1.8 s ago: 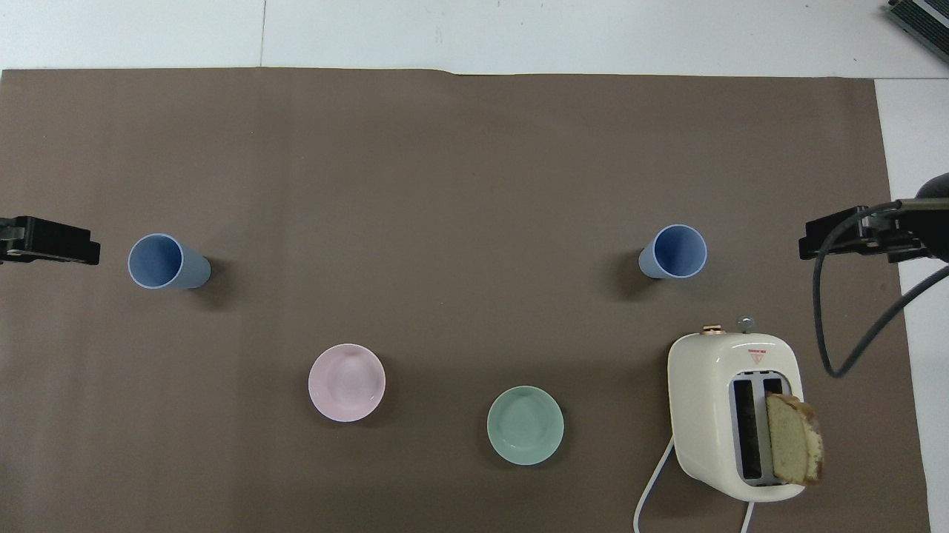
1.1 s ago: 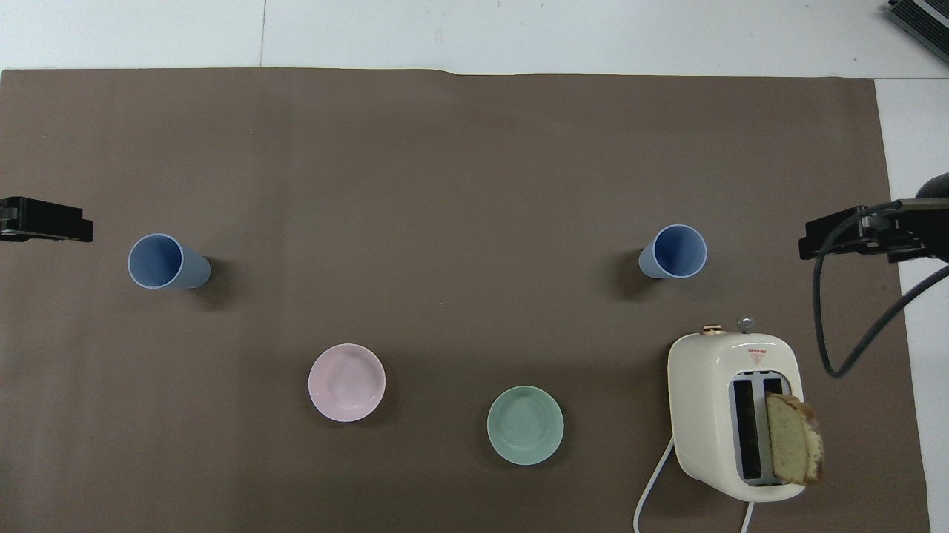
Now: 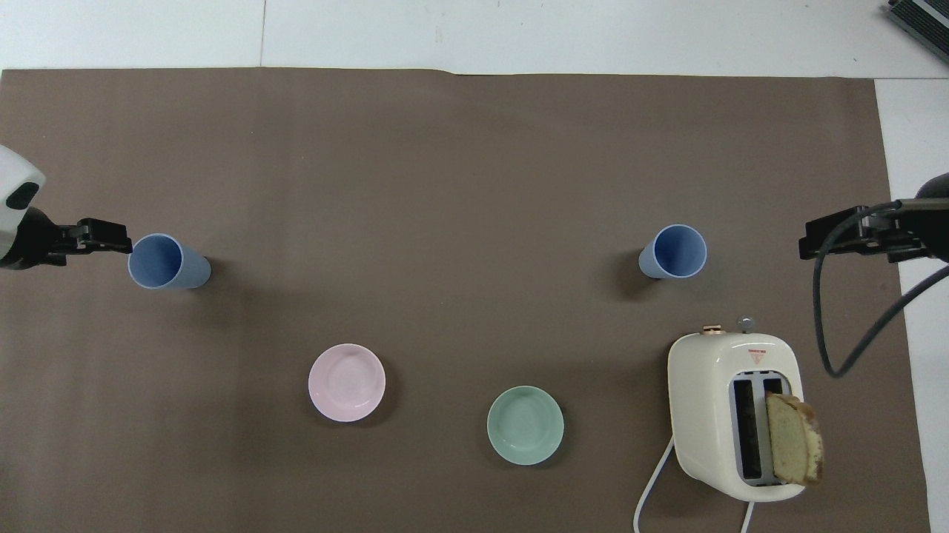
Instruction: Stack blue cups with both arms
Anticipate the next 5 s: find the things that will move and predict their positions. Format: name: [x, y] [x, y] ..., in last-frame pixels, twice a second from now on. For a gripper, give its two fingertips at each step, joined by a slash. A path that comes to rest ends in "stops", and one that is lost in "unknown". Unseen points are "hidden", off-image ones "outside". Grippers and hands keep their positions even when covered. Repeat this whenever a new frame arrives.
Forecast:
blue cup: [168, 264] [168, 264] [171, 259] [188, 214] [295, 206] [398, 235] [434, 257] stops
robot's left gripper: [123, 246]/[60, 259] [156, 263]/[101, 277] [150, 267]/[136, 271] [142, 221]/[140, 222] [269, 211]/[266, 212] [386, 247]/[384, 248] [412, 263]/[410, 264] [423, 262]/[409, 267] [413, 233]/[361, 255] [316, 206]/[259, 222] [211, 224]/[143, 228]
robot's right gripper: [888, 253]/[805, 250] [888, 253]/[805, 250] [888, 253]/[805, 250] [888, 253]/[805, 250] [888, 253]/[805, 250] [888, 253]/[805, 250] [888, 253]/[805, 250] [892, 253]/[809, 249] [887, 241]/[805, 237] [808, 247]/[741, 243] [744, 251]/[686, 250]

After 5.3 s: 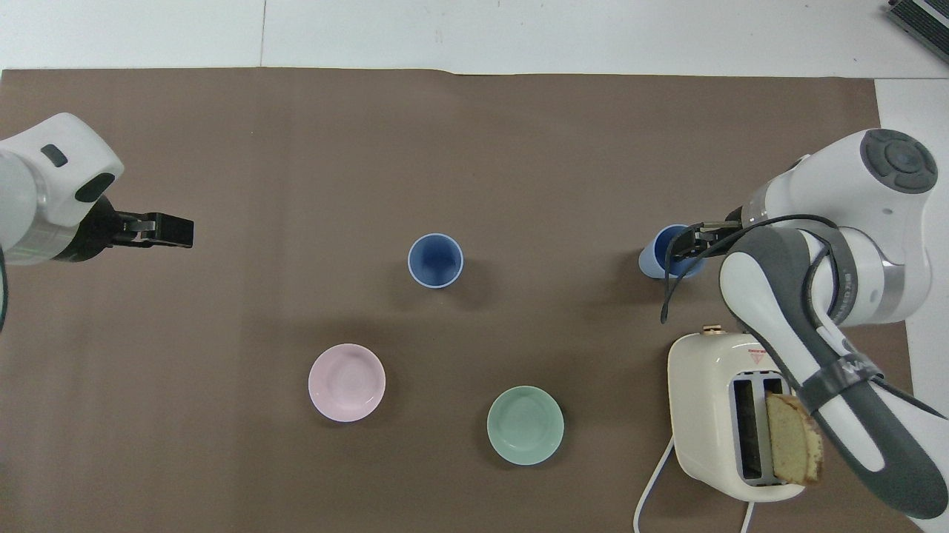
blue cup: [673, 253] [673, 253] [677, 258] [661, 241] [583, 239] [507, 247] [470, 254] [442, 259] [433, 262] stops
robot's left gripper: [184, 237]/[110, 238] [116, 251]/[28, 251] [113, 253]/[24, 253] [94, 248]/[3, 250] [94, 267]/[3, 267] stops
robot's right gripper: [731, 258]/[676, 256] [724, 270]/[677, 268] [699, 269]/[693, 268] [691, 243]/[689, 243] [612, 240]/[608, 240] [525, 251]/[522, 251] [493, 264]/[490, 264] [463, 264]/[460, 263] [463, 265]/[460, 265] [461, 261]/[459, 261] [462, 257]/[455, 257]

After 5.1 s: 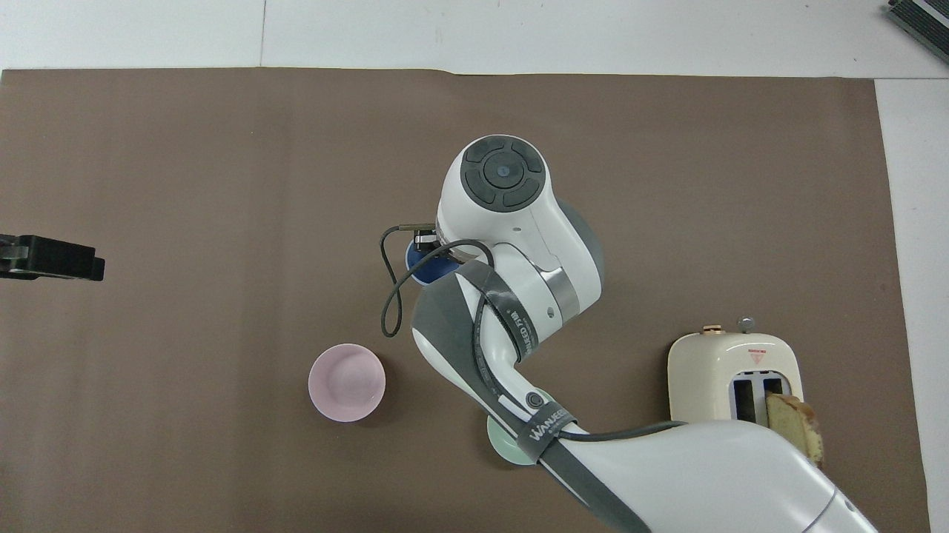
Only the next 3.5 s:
robot's right gripper: [465, 257]/[452, 256] [487, 256]/[431, 254] [545, 235]/[482, 234] [704, 190]/[635, 199] [790, 197]/[713, 207] [852, 216]/[774, 217] [871, 242]/[789, 243] [875, 246]/[793, 246]

